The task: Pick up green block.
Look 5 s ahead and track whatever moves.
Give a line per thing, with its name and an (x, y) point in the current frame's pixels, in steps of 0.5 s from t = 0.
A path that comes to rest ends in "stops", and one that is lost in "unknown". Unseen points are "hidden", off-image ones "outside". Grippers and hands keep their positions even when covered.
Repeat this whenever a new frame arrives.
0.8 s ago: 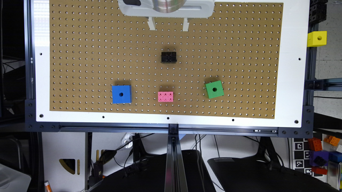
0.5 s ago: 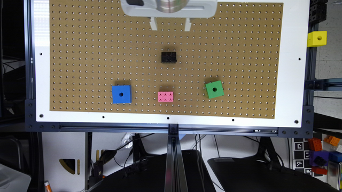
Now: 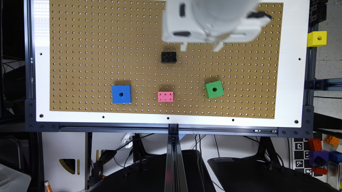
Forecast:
gripper: (200, 48) (218, 62) (222, 67) (224, 83) (220, 83) (217, 84) (214, 84) (215, 87) (214, 88) stops

